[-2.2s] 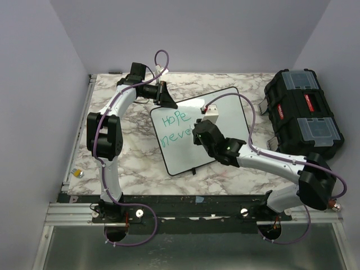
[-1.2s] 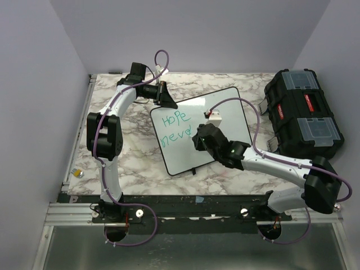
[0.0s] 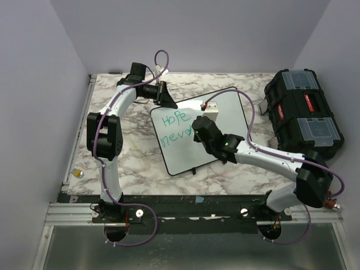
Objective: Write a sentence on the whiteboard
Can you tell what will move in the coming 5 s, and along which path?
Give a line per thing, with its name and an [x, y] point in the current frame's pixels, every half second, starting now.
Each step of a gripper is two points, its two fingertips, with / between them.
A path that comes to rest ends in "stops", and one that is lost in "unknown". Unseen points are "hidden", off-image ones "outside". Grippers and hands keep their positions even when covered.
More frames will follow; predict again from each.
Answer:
green-ink marker: hidden hidden [206, 138] [196, 158] [190, 160] [186, 160] [182, 159] [180, 159] [179, 160] hidden hidden
robot's right gripper: [196, 128]/[198, 128] [201, 124]/[203, 124] [202, 135]/[204, 135] [192, 155]/[193, 154] [185, 158]/[187, 157] [180, 156]/[181, 155] [178, 156]/[179, 155] [175, 156]/[176, 155] [176, 159]/[177, 158] [180, 162]/[181, 161] [176, 164]/[178, 163]

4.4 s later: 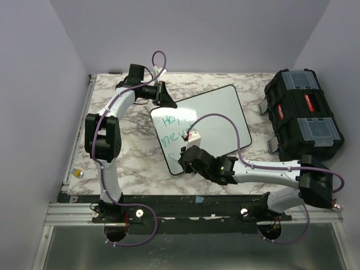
robot's right gripper: [180, 160]/[181, 160] [178, 166]/[180, 165] [174, 157]/[175, 157] [179, 154]/[181, 154] [180, 156]/[182, 156] [184, 159]/[185, 159] [187, 156]/[188, 155] [185, 152]/[187, 152] [188, 158]/[189, 157] [191, 153]/[193, 152] [190, 151]/[191, 150]

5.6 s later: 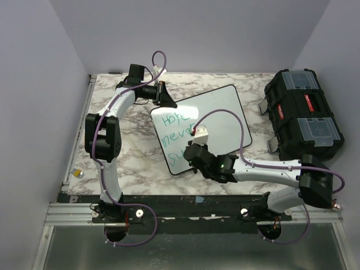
robot's right gripper: [189, 151]/[191, 151] [190, 158]/[192, 157] [191, 157]/[192, 157] [190, 152]/[191, 152] [191, 148]/[193, 148] [195, 152]/[197, 151] [194, 153]/[196, 153] [198, 153]/[199, 153] [198, 153]/[200, 152] [195, 154]/[196, 153] [194, 154]/[195, 154]

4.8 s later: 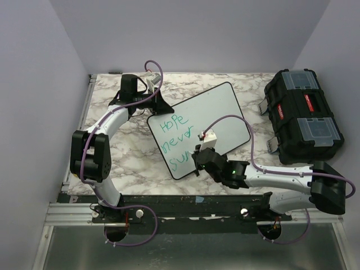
green-ink marker: [197, 157] [201, 163] [201, 165] hidden [201, 151] [203, 155] [202, 157] [202, 157] hidden hidden hidden
robot's right gripper: [193, 154]/[195, 153] [197, 160]/[199, 159] [197, 162]/[199, 162] [195, 155]/[197, 155] [197, 148]/[199, 148] [200, 153]/[202, 153] [198, 155]/[200, 154] [199, 154]/[201, 154] [198, 152]/[200, 151] [197, 153]/[198, 152] [200, 156]/[202, 156]

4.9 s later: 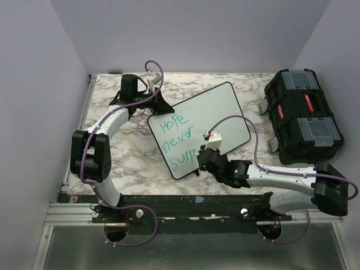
robot's right gripper: [199, 156]/[200, 155] [201, 152]/[203, 152] [200, 150]/[201, 150] [200, 150]/[202, 150] [201, 155]/[202, 155] [199, 152]/[201, 151] [199, 148]/[201, 148] [203, 153]/[204, 153] [207, 148]/[209, 148] [207, 143]/[208, 143] [201, 147]/[203, 146]

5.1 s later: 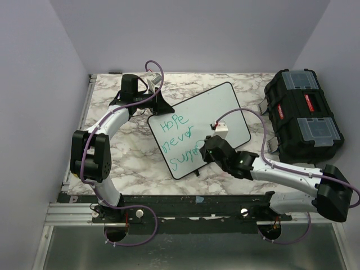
green-ink marker: hidden hidden hidden hidden [216, 155] [222, 146] [227, 143] [227, 146] [224, 147] [219, 146] [217, 144]
robot's right gripper: [202, 149]/[203, 149] [208, 150]/[209, 150] [204, 134]/[205, 134] [204, 136]/[206, 136] [207, 150]/[208, 150] [220, 142]/[221, 142] [222, 141]/[224, 141] [224, 144]/[225, 144] [221, 145]/[222, 146] [216, 144]/[217, 144] [215, 141]/[216, 141]

